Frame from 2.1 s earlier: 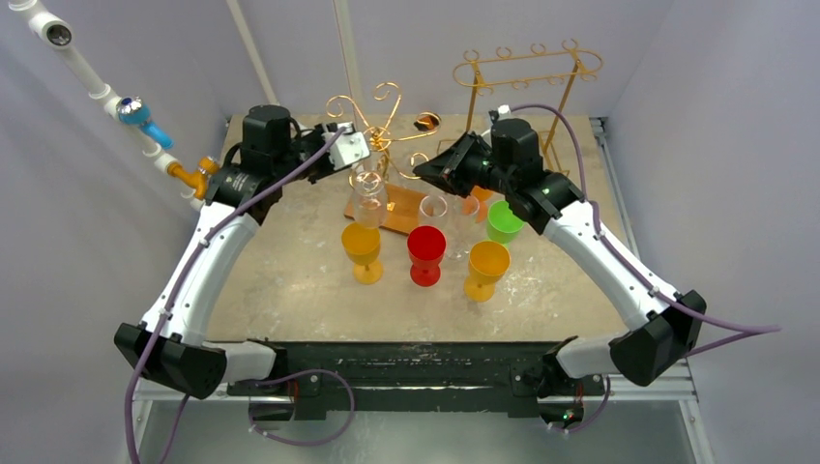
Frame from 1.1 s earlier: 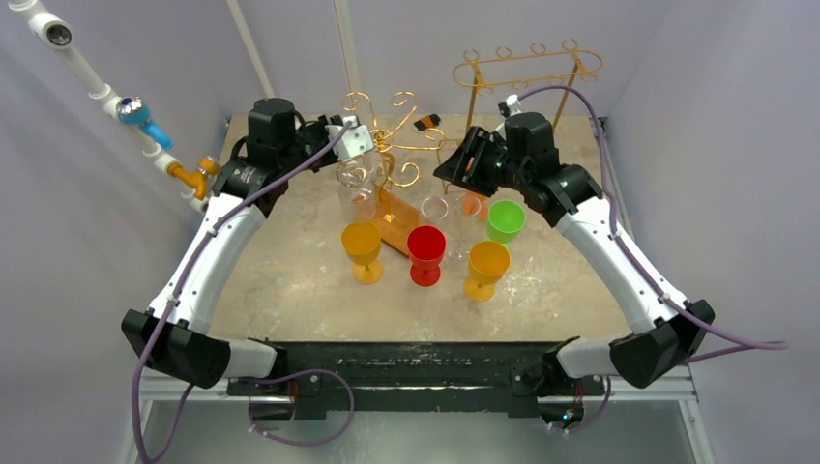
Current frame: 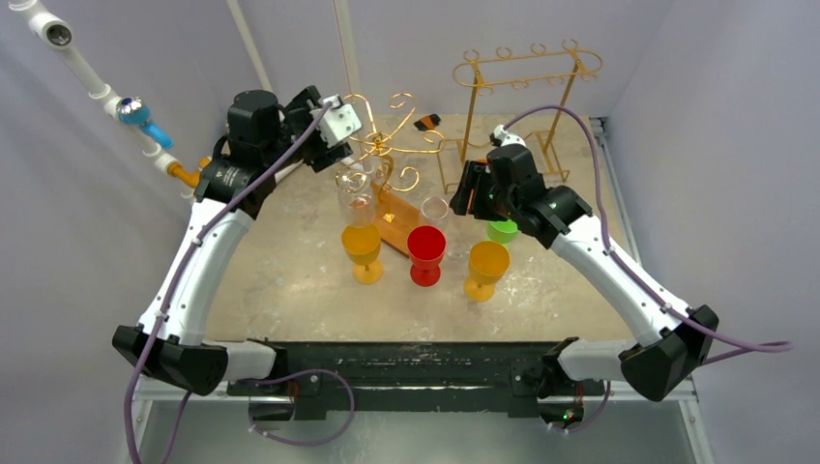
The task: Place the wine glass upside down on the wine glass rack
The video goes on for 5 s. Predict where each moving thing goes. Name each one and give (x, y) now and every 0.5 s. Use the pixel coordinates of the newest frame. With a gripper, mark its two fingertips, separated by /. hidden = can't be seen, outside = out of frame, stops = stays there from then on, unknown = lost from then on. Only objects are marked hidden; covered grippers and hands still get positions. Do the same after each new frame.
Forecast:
gold spiral rack with wooden base: (388, 173) (388, 173) (388, 173) (388, 173) (388, 173) (388, 173) (388, 173) (388, 173) (382, 181) (367, 203) (366, 203)
clear wine glass: (356, 200) (356, 200) (356, 200) (356, 200) (356, 200) (356, 200) (356, 200) (355, 201) (345, 217) (319, 257) (303, 239)
robot's left gripper: (323, 108)/(342, 140) (321, 103)/(341, 135) (322, 106)/(342, 138) (323, 110)/(342, 141) (323, 110)/(342, 141) (323, 109)/(342, 141) (323, 109)/(342, 141) (323, 109)/(342, 141) (323, 109)/(342, 141) (334, 121)/(350, 150) (346, 114)/(360, 141)
robot's right gripper: (453, 202)/(477, 205) (471, 204)/(486, 205) (484, 203)/(484, 203) (501, 203)/(501, 203) (494, 199)/(517, 201) (469, 179)/(491, 180) (436, 196)/(455, 197) (437, 203)/(449, 203) (454, 202)/(458, 202) (459, 201)/(463, 201) (467, 199)/(471, 199)

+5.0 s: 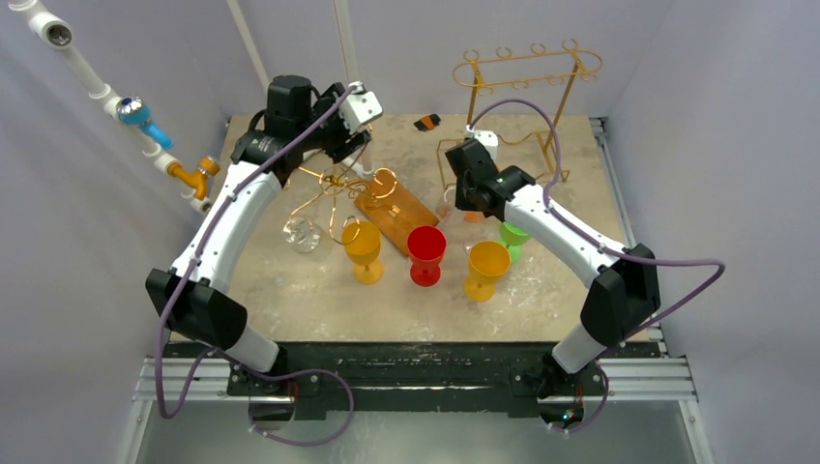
gold spiral rack with wooden base: (366, 203) (370, 200) (372, 198) (373, 197) (374, 197) (373, 196) (367, 192) (365, 194) (367, 191) (373, 179) (376, 175)
clear wine glass: (302, 236) (309, 234) (313, 233) (315, 232) (318, 234) (321, 237) (316, 237) (310, 237) (316, 237) (319, 211) (321, 204)
robot's left gripper: (347, 114)/(361, 140) (360, 111)/(374, 138) (361, 111)/(374, 138) (361, 110)/(375, 137) (361, 109)/(375, 138) (350, 94)/(369, 137) (332, 90)/(354, 132) (333, 95)/(354, 137) (349, 110)/(367, 147) (358, 100)/(379, 137) (340, 72)/(367, 114)
robot's right gripper: (467, 199)/(471, 199) (461, 188)/(484, 187) (441, 128)/(468, 130) (402, 165)/(424, 164) (402, 176)/(402, 176) (404, 173)/(405, 173) (395, 168)/(395, 168) (390, 171)/(391, 171) (399, 167)/(400, 167) (410, 156)/(410, 157) (413, 152)/(413, 152)

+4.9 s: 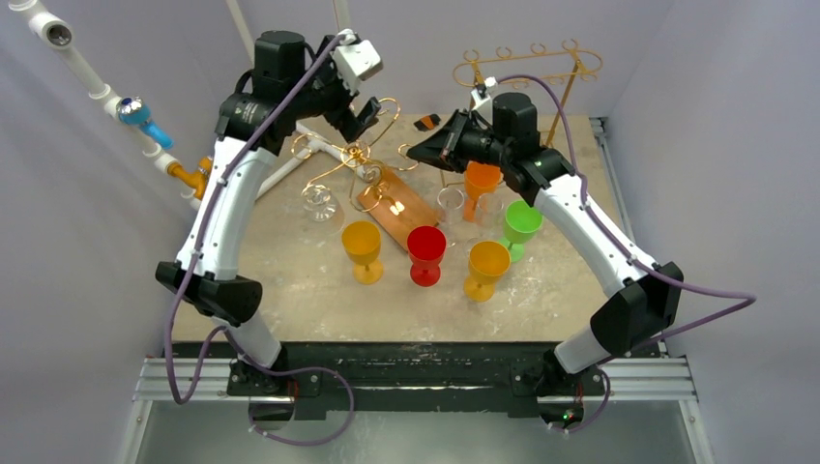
clear wine glass: (320, 204) (323, 203) (328, 199) (334, 195) (341, 192) (341, 192) (343, 190) (341, 191) (328, 198) (327, 201) (337, 192)
robot's left gripper: (351, 78)/(378, 118) (269, 90)/(290, 125) (278, 143)/(286, 178) (286, 126)/(296, 158) (294, 124)/(302, 151) (310, 131)/(313, 144) (316, 129)/(319, 140) (313, 130)/(316, 140) (323, 139)/(325, 146) (319, 129)/(323, 149) (313, 127)/(316, 151)
robot's right gripper: (412, 153)/(412, 153) (414, 152)/(415, 152) (418, 150)/(418, 150) (422, 147)/(423, 148) (428, 144)/(428, 144) (426, 143)/(426, 143) (428, 142)/(428, 142) (425, 140)/(425, 141) (409, 148)/(410, 148) (413, 148)/(413, 148) (421, 143)/(421, 143)

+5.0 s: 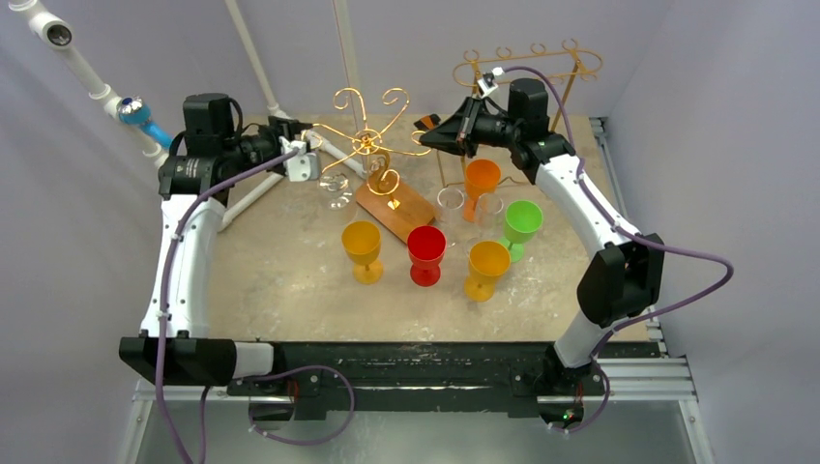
clear wine glass: (337, 192) (342, 190) (343, 190) (338, 197) (340, 195) (351, 183) stops
robot's left gripper: (313, 126)/(316, 149) (316, 138)/(320, 157) (316, 137)/(317, 140) (313, 147)/(314, 150) (316, 143)/(316, 146) (323, 132)/(324, 135) (323, 130)/(324, 133) (324, 129)/(325, 132) (325, 127)/(326, 130) (330, 122)/(330, 125) (334, 123)/(335, 127)
robot's right gripper: (420, 143)/(421, 143) (424, 141)/(424, 142) (424, 142)/(424, 142) (420, 145)/(421, 146) (422, 144)/(423, 145) (431, 136)/(445, 147) (445, 129)/(467, 134) (425, 114)/(452, 115) (414, 134)/(435, 133) (413, 144)/(436, 145) (417, 149)/(438, 151)

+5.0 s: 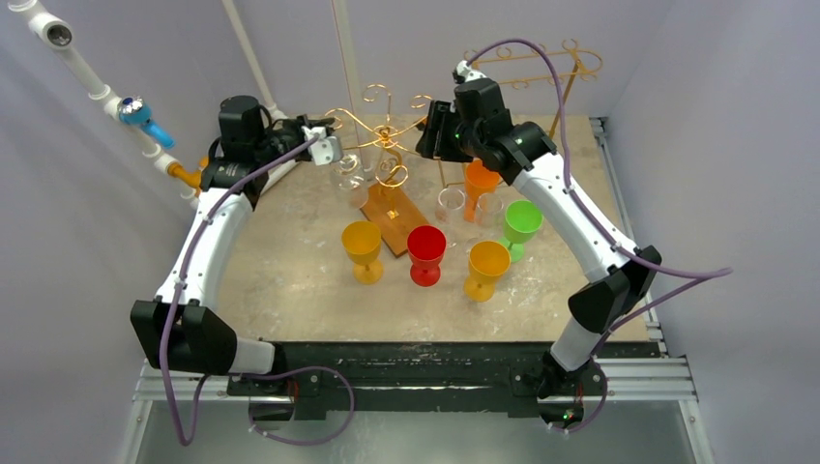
red wine glass: (427, 254) (427, 254) (427, 254) (427, 254) (427, 254) (427, 254) (426, 255) (426, 258) (434, 245) (447, 172) (415, 254)
robot's left gripper: (335, 124)/(336, 127) (325, 99)/(339, 134) (327, 88)/(341, 122) (320, 73)/(341, 118) (271, 17)/(316, 62) (278, 88)/(317, 126) (271, 97)/(311, 136) (270, 91)/(310, 130) (277, 95)/(314, 134) (302, 115)/(332, 153) (329, 130)/(348, 164)
robot's right gripper: (417, 149)/(439, 151) (419, 152)/(444, 155) (424, 133)/(452, 137) (430, 126)/(460, 131) (442, 155)/(475, 155) (406, 259)/(431, 250) (401, 257)/(417, 250) (414, 251)/(414, 251) (435, 232)/(435, 232) (465, 153)/(465, 153) (413, 112)/(414, 111)

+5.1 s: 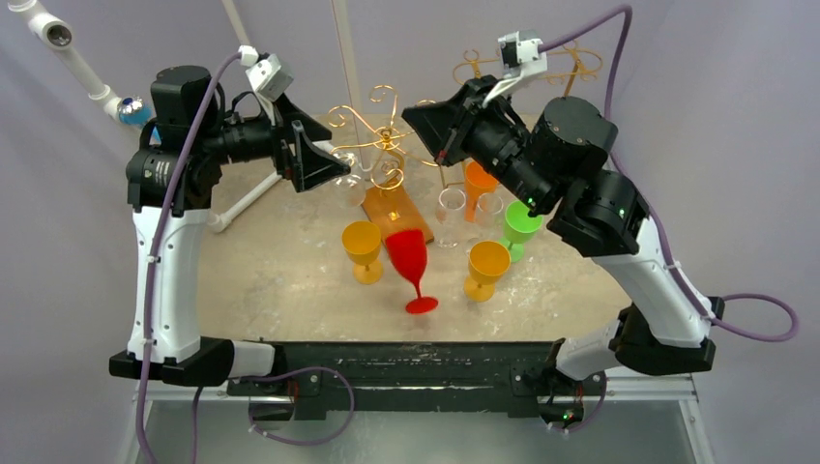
red wine glass: (410, 267) (417, 233) (417, 233) (408, 235) stops
yellow wine glass: (486, 269) (486, 269) (485, 269) (484, 269) (488, 228) (490, 165) (408, 122) (387, 117) (372, 142) (351, 176) (342, 187)
robot's left gripper: (331, 133)/(350, 166) (324, 133)/(346, 168) (316, 126)/(341, 163) (312, 127)/(339, 164) (312, 127)/(338, 165) (320, 132)/(342, 170) (330, 130)/(348, 166) (327, 111)/(347, 138) (338, 117)/(339, 119) (310, 121)/(312, 125) (310, 136)/(311, 140)
robot's right gripper: (409, 106)/(410, 106) (418, 211)/(438, 203) (442, 249)/(464, 243) (458, 267)/(479, 263) (472, 259)/(472, 258) (497, 158)/(498, 158) (395, 121)/(396, 121) (396, 115)/(396, 114) (380, 140)/(383, 138) (393, 187)/(423, 160) (353, 218)/(379, 190)

